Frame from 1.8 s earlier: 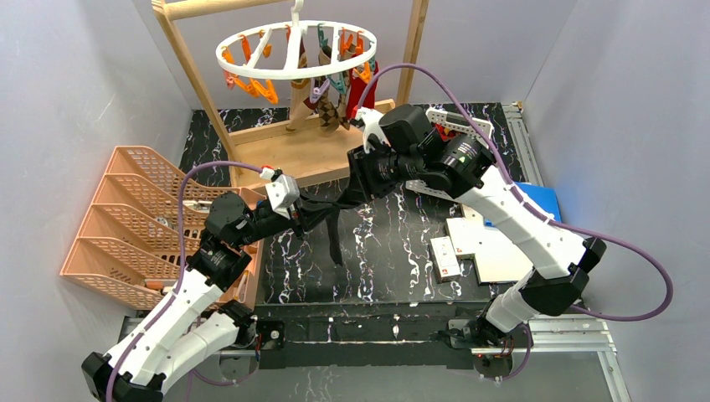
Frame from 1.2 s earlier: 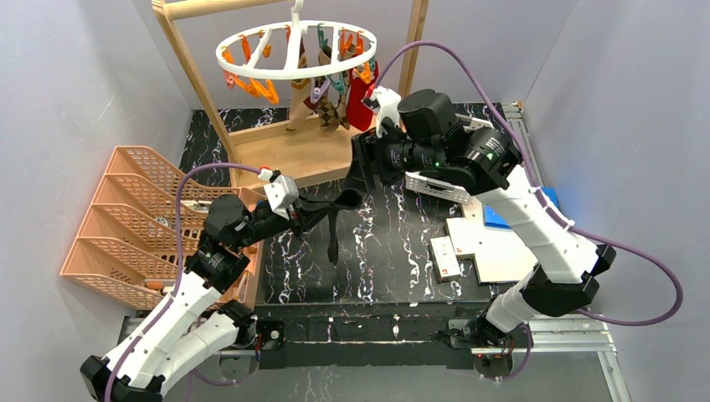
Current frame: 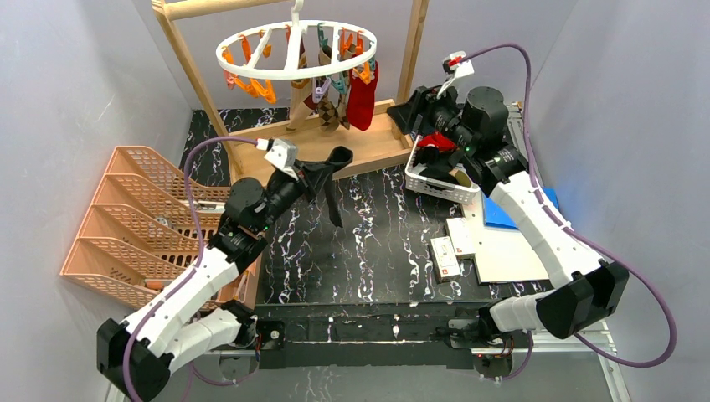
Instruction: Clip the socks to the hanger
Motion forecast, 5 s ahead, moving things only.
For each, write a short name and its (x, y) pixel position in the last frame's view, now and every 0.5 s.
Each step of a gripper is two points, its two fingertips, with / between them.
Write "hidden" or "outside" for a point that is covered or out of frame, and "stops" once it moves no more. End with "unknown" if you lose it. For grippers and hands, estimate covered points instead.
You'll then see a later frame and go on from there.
black sock: (335, 181) (336, 169) (337, 164) (334, 165) (334, 166) (334, 168) (334, 168) (334, 168) (335, 167) (338, 157) (336, 145)
robot's left gripper: (331, 163)/(332, 164) (334, 152)/(335, 152) (333, 148)/(334, 149) (330, 149)/(331, 150) (330, 151)/(331, 151) (330, 151)/(331, 152) (329, 151)/(330, 152) (329, 151)/(330, 152) (331, 150)/(332, 150) (336, 132)/(337, 133) (329, 123)/(330, 123)
robot's right gripper: (389, 107)/(409, 101) (380, 82)/(397, 71) (358, 78)/(376, 62) (352, 79)/(375, 64) (349, 75)/(370, 61) (350, 71)/(368, 60) (347, 74)/(362, 65) (348, 71)/(358, 64) (348, 70)/(357, 65) (341, 70)/(349, 66) (337, 70)/(345, 67)

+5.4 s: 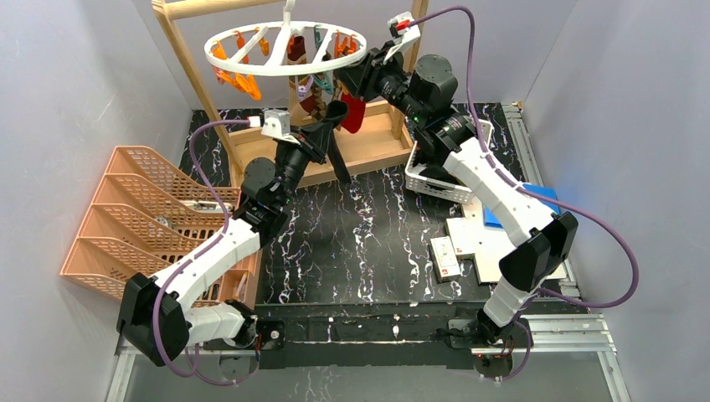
robot's left gripper: (329, 119)/(330, 119) (329, 115)/(330, 115) (325, 114)/(327, 114) (324, 113)/(326, 113) (325, 113)/(326, 113) (324, 112)/(326, 112) (325, 112)/(326, 112) (324, 111)/(326, 111) stops

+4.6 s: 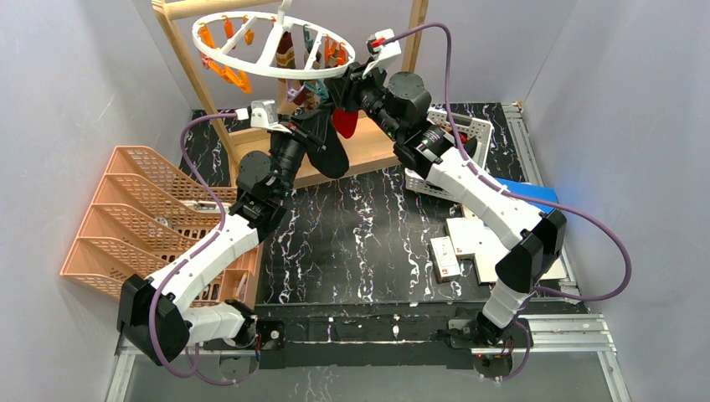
black sock: (326, 140) (327, 139) (334, 128) (333, 129) (330, 135) (340, 122) (349, 115) (354, 119) (354, 120) (356, 117) (358, 114)
white round clip hanger: (274, 51) (277, 52) (285, 54) stops
robot's left gripper: (326, 106)/(327, 106) (326, 107)/(327, 107) (327, 110)/(328, 110) (327, 110)/(328, 110) (320, 108)/(327, 108) (317, 109)/(329, 108) (308, 113)/(330, 113) (264, 167)/(295, 163) (252, 207)/(286, 203) (248, 220)/(281, 217) (253, 222)/(286, 219)
robot's right gripper: (326, 79)/(335, 76) (323, 82)/(337, 78) (319, 85)/(348, 77) (325, 85)/(356, 74) (334, 101)/(364, 89) (342, 109)/(372, 95) (349, 115)/(380, 101) (397, 138)/(432, 133) (453, 166)/(476, 183) (452, 145)/(465, 158) (448, 157)/(463, 169)

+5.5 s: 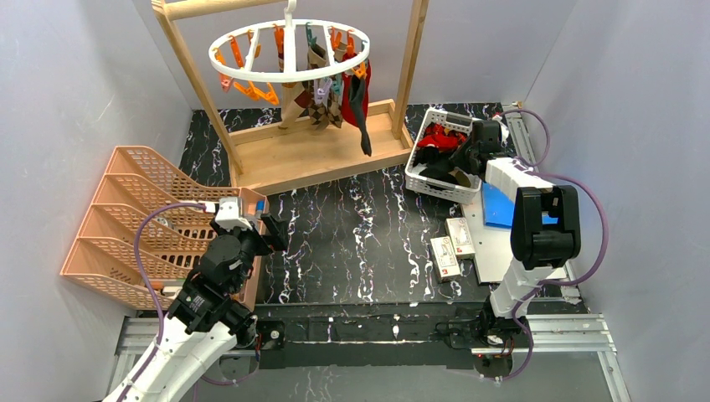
black sock: (437, 161) (442, 158) (449, 148) (440, 135) (422, 166) (402, 202) (384, 204) (366, 207) (355, 204) (351, 198) (348, 195)
robot's left gripper: (253, 222)/(286, 219) (254, 222)/(287, 219) (255, 222)/(288, 220) (256, 221)/(289, 219) (260, 219)/(292, 220) (298, 203)/(321, 219) (313, 163)/(341, 197) (341, 178)/(362, 217) (339, 180)/(361, 217) (336, 176)/(361, 209) (333, 177)/(351, 196)
robot's right gripper: (453, 158)/(457, 162) (460, 150)/(460, 150) (469, 122)/(469, 122) (453, 110)/(453, 110) (425, 142)/(425, 142) (410, 179)/(410, 179) (402, 172)/(402, 172) (366, 181)/(366, 181) (359, 177)/(359, 177) (353, 172)/(353, 172) (355, 168)/(355, 168)

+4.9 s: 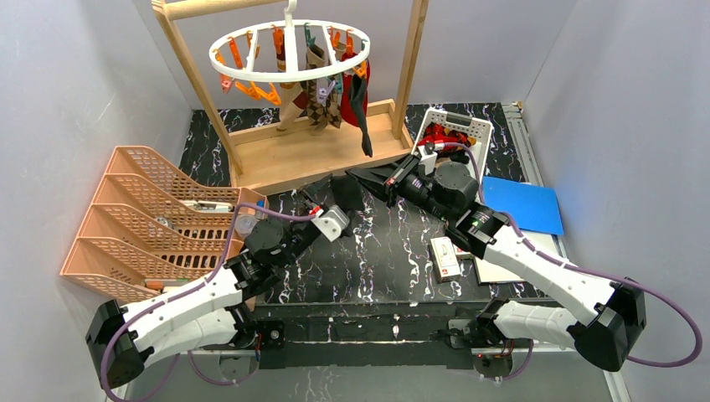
black sock: (347, 195) (350, 192) (345, 208) (349, 223) (359, 232) (354, 230) (348, 233) (345, 231) (342, 225) (351, 223) (360, 221)
robot's left gripper: (334, 175)/(356, 200) (338, 182)/(344, 188) (343, 198)/(345, 200) (341, 224)/(342, 226) (358, 225)/(360, 226) (351, 224)/(353, 225) (348, 224)/(350, 225) (345, 222)/(349, 224) (285, 198)/(316, 209) (311, 195)/(333, 205) (331, 203)/(351, 205)
robot's right gripper: (352, 171)/(352, 171) (359, 166)/(359, 166) (362, 173)/(368, 188) (383, 184)/(399, 178) (361, 211)/(370, 196) (349, 216)/(358, 198) (347, 217)/(356, 203) (352, 209)/(352, 209) (356, 207)/(356, 207) (359, 205)/(359, 205) (367, 198)/(367, 198)

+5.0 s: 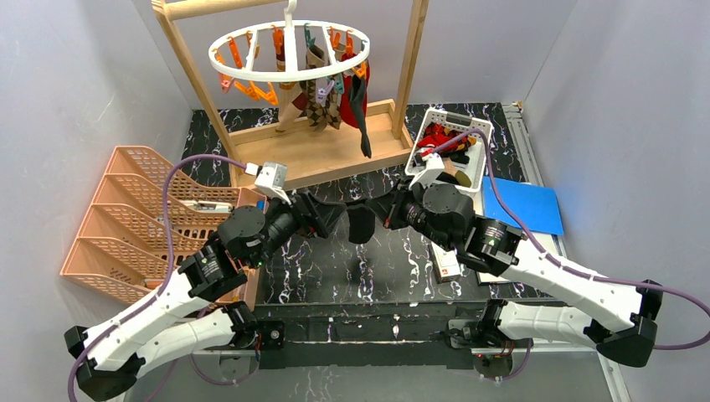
black sock: (361, 221) (351, 216) (351, 214) (349, 212) (345, 210) (344, 215) (340, 221) (336, 223) (332, 223) stops
robot's left gripper: (322, 199)/(345, 203) (339, 207)/(357, 207) (334, 198)/(352, 194) (343, 194)/(355, 190) (343, 191)/(350, 189) (343, 192)/(345, 191) (343, 199)/(344, 199) (340, 202)/(341, 202) (338, 202)/(339, 201) (335, 203)/(336, 202) (332, 203)/(334, 203)
robot's right gripper: (367, 201)/(367, 201) (364, 193)/(364, 193) (364, 192)/(364, 192) (364, 193)/(364, 193) (363, 193)/(363, 193) (365, 193)/(365, 193) (364, 198)/(368, 198) (352, 202)/(370, 196) (343, 209)/(359, 199) (344, 209)/(360, 198) (339, 203)/(355, 191)

